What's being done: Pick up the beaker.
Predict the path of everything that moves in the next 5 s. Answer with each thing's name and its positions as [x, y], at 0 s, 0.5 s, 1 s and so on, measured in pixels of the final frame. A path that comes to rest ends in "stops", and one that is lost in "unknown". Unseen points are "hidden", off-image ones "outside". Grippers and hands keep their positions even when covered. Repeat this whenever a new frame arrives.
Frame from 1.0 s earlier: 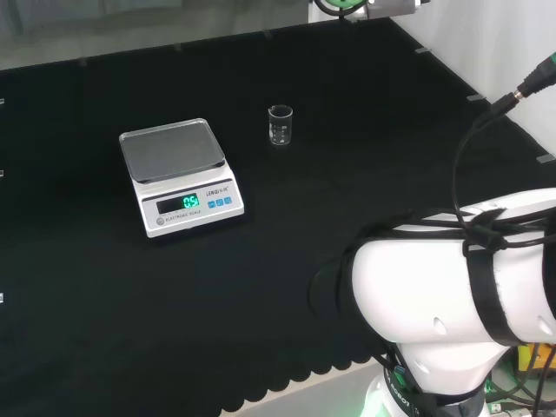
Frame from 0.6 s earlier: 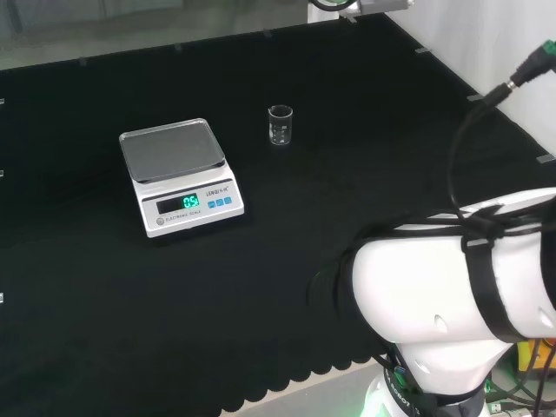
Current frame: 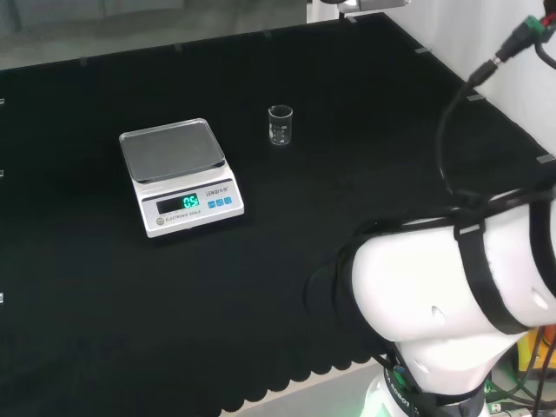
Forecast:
robot's hand: outside outside outside [259, 20] [233, 48] [230, 76] [247, 89] [261, 101] [269, 112] [270, 117] [268, 121]

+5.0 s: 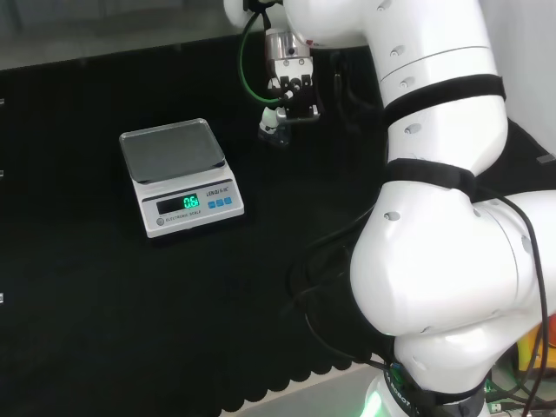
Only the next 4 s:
small glass beaker: [280, 125] [278, 126] [277, 127] [274, 128] [273, 128] [273, 129] [273, 124] [274, 117] [273, 115]
robot's hand: [268, 121] [279, 127] [282, 125] [279, 120] [276, 132] [268, 134] [268, 131] [269, 126] [268, 111]

